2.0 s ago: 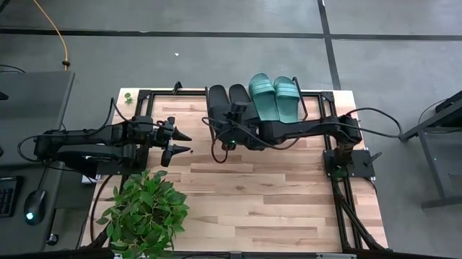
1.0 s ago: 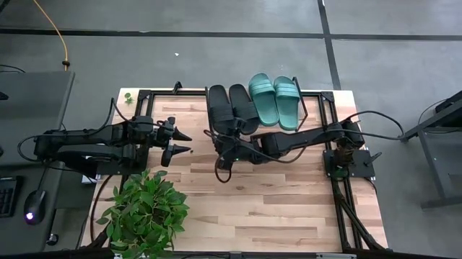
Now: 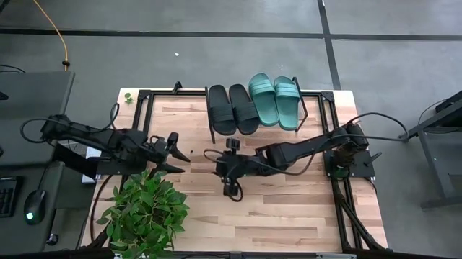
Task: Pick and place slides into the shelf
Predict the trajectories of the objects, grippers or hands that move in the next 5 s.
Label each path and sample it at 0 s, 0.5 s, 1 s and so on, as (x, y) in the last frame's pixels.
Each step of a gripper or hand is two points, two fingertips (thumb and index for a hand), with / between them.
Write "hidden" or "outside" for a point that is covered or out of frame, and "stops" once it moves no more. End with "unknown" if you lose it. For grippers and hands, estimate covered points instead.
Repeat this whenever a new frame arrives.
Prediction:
robot's left gripper: (190, 162)/(186, 171) (189, 164)/(185, 173) (190, 162)/(186, 171) (189, 153)/(187, 162) (186, 151)/(184, 160) (183, 149)/(181, 159) (182, 146)/(181, 156) (182, 142)/(182, 152) stops
robot's right gripper: (213, 171)/(213, 162) (224, 180)/(224, 170) (227, 165)/(228, 156) (228, 148)/(228, 139) (249, 142)/(249, 132) (274, 137)/(274, 126) (297, 136)/(296, 126) (302, 133)/(303, 124) (301, 143)/(301, 134) (298, 146)/(298, 137) (300, 147)/(300, 138)

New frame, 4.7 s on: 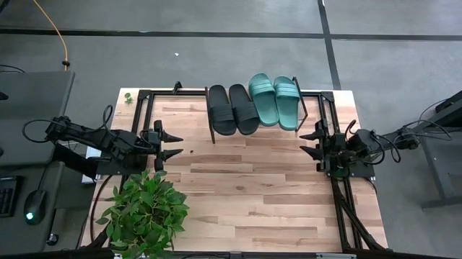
robot's left gripper: (183, 141)/(184, 149) (183, 142)/(183, 150) (182, 142)/(182, 151) (185, 148)/(185, 156) stops
robot's right gripper: (299, 146)/(299, 137) (300, 147)/(300, 138) (298, 145)/(299, 137) (298, 146)/(299, 138) (298, 146)/(298, 138) (291, 152)/(291, 144) (291, 159)/(291, 151) stops

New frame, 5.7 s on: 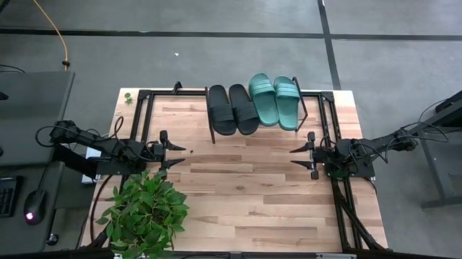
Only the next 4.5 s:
human hand: outside outside outside outside outside (3, 237)/(9, 218) (13, 214)/(24, 197) stops

